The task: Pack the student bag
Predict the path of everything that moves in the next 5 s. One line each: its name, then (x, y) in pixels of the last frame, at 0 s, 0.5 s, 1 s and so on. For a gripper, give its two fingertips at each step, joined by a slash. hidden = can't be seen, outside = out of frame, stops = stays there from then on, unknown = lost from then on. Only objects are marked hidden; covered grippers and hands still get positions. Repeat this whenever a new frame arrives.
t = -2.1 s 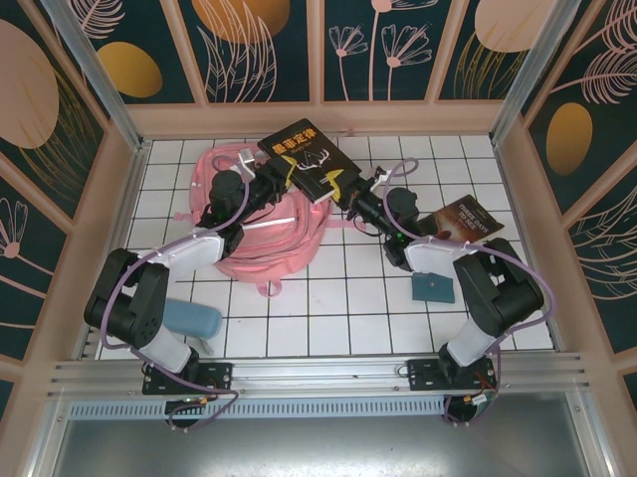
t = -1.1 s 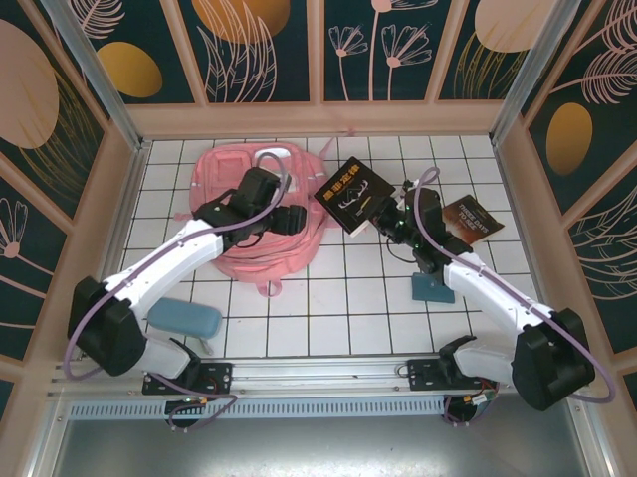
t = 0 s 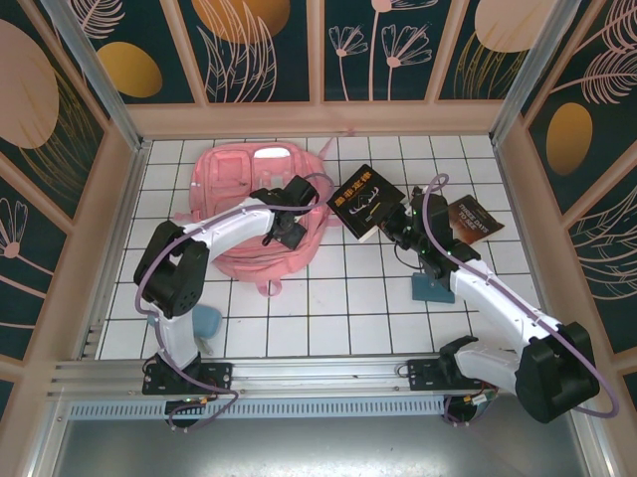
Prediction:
black book with yellow title: (366, 202) (370, 203) (349, 210) (321, 220) (296, 188) hidden hidden (289, 181) hidden hidden hidden
brown Three Days to See book: (460, 227) (460, 227) (460, 227) (460, 227) (460, 227) (460, 227) (460, 227) (460, 227) (460, 227) (449, 230) (423, 237)
pink backpack: (259, 211) (257, 207) (263, 204) (272, 201) (275, 199) (275, 198) (277, 198) (278, 199) (278, 203) (276, 209) (276, 209)
robot's left gripper: (273, 226)/(290, 237) (278, 211)/(280, 212) (273, 161)/(275, 161) (289, 151)/(290, 152) (289, 146)/(290, 146) (289, 146)/(290, 146) (291, 146)/(293, 147) (294, 151)/(295, 151) (289, 196)/(291, 197) (273, 197)/(304, 202) (274, 200)/(308, 204)
robot's right gripper: (375, 210)/(378, 213) (378, 211)/(380, 213) (379, 215)/(381, 218) (338, 227)/(340, 229) (306, 192)/(308, 194) (288, 174)/(290, 176) (291, 186)/(304, 198) (321, 222)/(335, 234) (395, 207)/(414, 224) (433, 197)/(451, 214) (410, 200)/(429, 213)

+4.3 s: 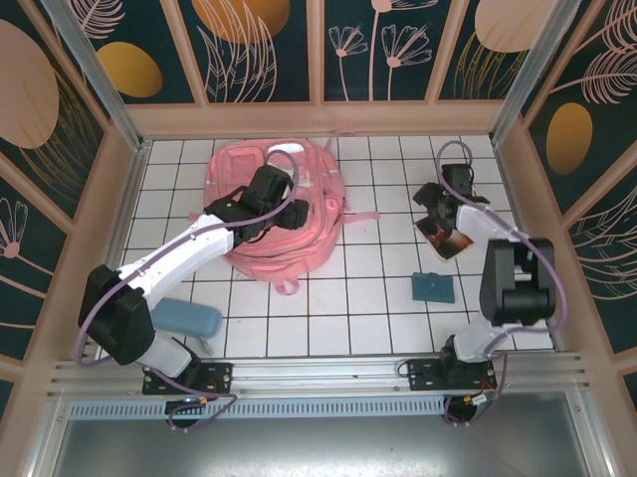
brown Three Days to See book: (460, 227) (433, 234) (407, 242) (391, 246) (391, 246) (391, 246) (391, 239) (391, 231) (379, 219) (359, 205) (338, 192)
robot's left gripper: (274, 202)/(300, 208) (272, 200)/(306, 204) (282, 206)/(315, 209) (304, 208)/(333, 208) (350, 232)/(369, 232) (373, 255)/(382, 254) (377, 257)/(383, 256) (376, 254)/(387, 254) (318, 195)/(340, 189) (318, 201)/(335, 194) (327, 187)/(329, 187)
robot's right gripper: (423, 197)/(441, 215) (431, 197)/(449, 212) (362, 223)/(382, 231) (401, 225)/(423, 235) (407, 243)/(423, 250) (403, 246)/(417, 253) (405, 243)/(411, 245) (408, 239)/(408, 239) (396, 210)/(396, 210) (370, 196)/(370, 196) (364, 194)/(367, 197)

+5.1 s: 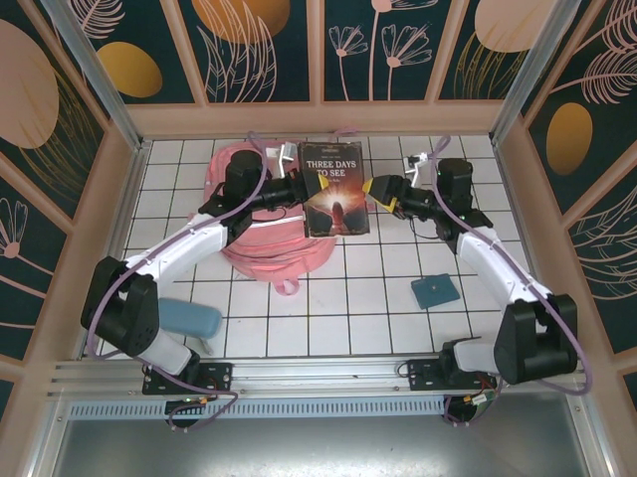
brown Three Days to See book: (334, 189) (313, 162) (310, 152) (323, 158) (361, 175) (386, 182) (384, 186) (381, 189) (379, 191) (376, 198) (353, 217)
robot's left gripper: (325, 183)/(326, 182) (304, 160)/(305, 158) (299, 149)/(300, 146) (296, 155)/(300, 143) (269, 202)/(292, 194) (276, 213)/(298, 221) (283, 224)/(301, 238) (288, 223)/(308, 240) (284, 225)/(303, 242) (290, 210)/(291, 211) (286, 174)/(286, 175)
robot's right gripper: (364, 187)/(373, 196) (347, 194)/(354, 214) (329, 180)/(328, 197) (329, 176)/(329, 180) (376, 189)/(378, 191) (395, 198)/(397, 200) (393, 199)/(395, 201) (390, 202)/(392, 204) (388, 203)/(390, 205) (389, 205)/(390, 207) (365, 232)/(367, 233)

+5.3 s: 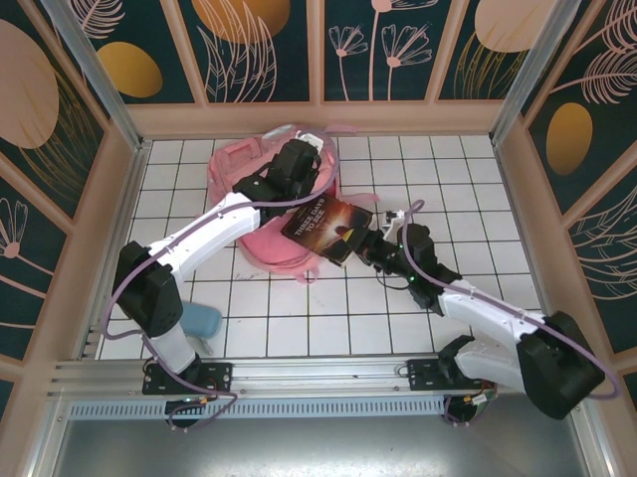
brown Three Days to See book: (326, 228) (308, 206) (297, 194) hidden (295, 198) (293, 193) (295, 196) hidden hidden hidden hidden
pink backpack: (276, 199) (278, 198) (280, 198) (281, 198) (281, 198) (281, 198) (281, 198) (281, 198) (286, 197) (307, 195) (310, 195)
robot's left gripper: (296, 163)/(296, 163) (306, 160)/(306, 161) (306, 157)/(306, 157) (304, 156)/(304, 156) (304, 156)/(305, 156) (304, 156)/(305, 156) (304, 156)/(305, 156) (306, 157)/(306, 157) (309, 157)/(310, 157) (348, 160)/(349, 160) (311, 161)/(335, 161)
robot's right gripper: (345, 235)/(347, 237) (322, 204)/(323, 206) (296, 193)/(298, 195) (291, 185)/(297, 201) (306, 206)/(309, 216) (295, 198)/(303, 216) (301, 208)/(307, 220) (298, 212)/(299, 214) (299, 211)/(305, 222) (373, 225)/(381, 241) (366, 231)/(383, 244)

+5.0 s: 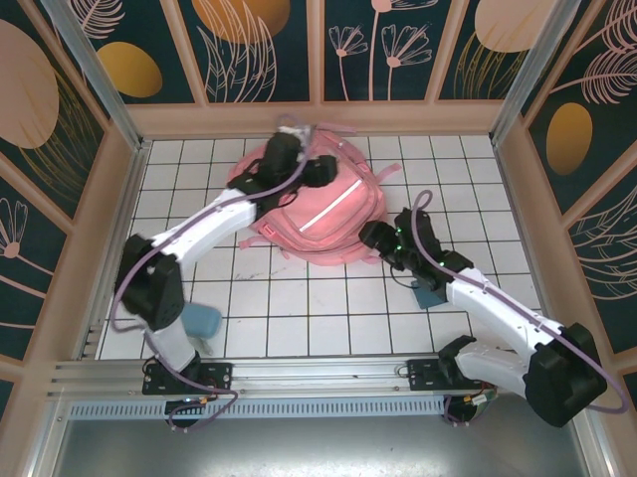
pink backpack: (310, 195) (310, 195) (310, 195) (311, 195) (312, 195) (310, 192) (312, 190) (318, 190) (325, 190) stops
robot's left gripper: (308, 162)/(332, 162) (250, 221)/(260, 215) (259, 212)/(265, 207) (258, 215)/(269, 206) (266, 210)/(269, 208) (269, 199)/(270, 198) (274, 193)/(274, 192) (287, 190)/(287, 189) (297, 188)/(297, 188) stops
robot's right gripper: (365, 231)/(382, 245) (340, 252)/(363, 264) (332, 250)/(354, 262) (329, 248)/(351, 260) (332, 253)/(353, 262) (347, 245)/(365, 251) (322, 245)/(343, 246) (310, 245)/(324, 246) (320, 236)/(331, 237) (332, 233)/(333, 234) (340, 240)/(340, 240)

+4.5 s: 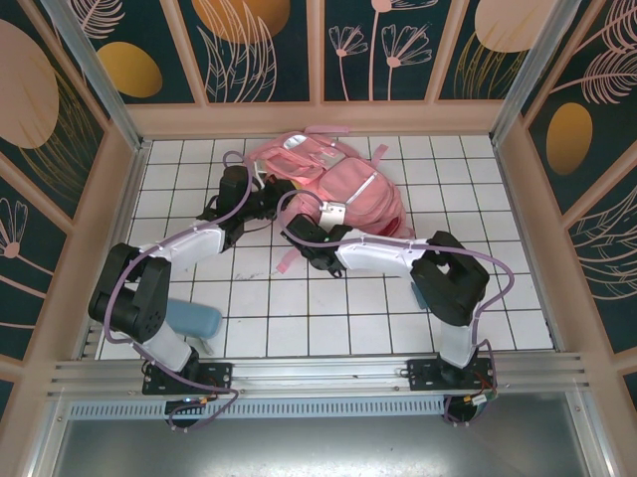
pink backpack: (327, 191) (324, 191) (321, 191) (317, 192) (302, 193) stops
robot's left gripper: (299, 189)/(299, 188) (300, 190)/(300, 190) (296, 196)/(296, 196) (259, 209)/(271, 195) (257, 242)/(264, 228) (274, 246)/(277, 234) (275, 245)/(277, 238) (275, 240)/(275, 240) (276, 230)/(276, 230) (245, 241)/(252, 225) (256, 249)/(259, 237)
robot's right gripper: (332, 233)/(333, 234) (340, 240)/(340, 240) (371, 250)/(371, 250) (337, 252)/(337, 252) (295, 247)/(295, 247) (294, 249)/(294, 249) (297, 256)/(297, 256) (333, 254)/(333, 254) (355, 243)/(355, 243) (286, 253)/(286, 253) (274, 255)/(274, 255)

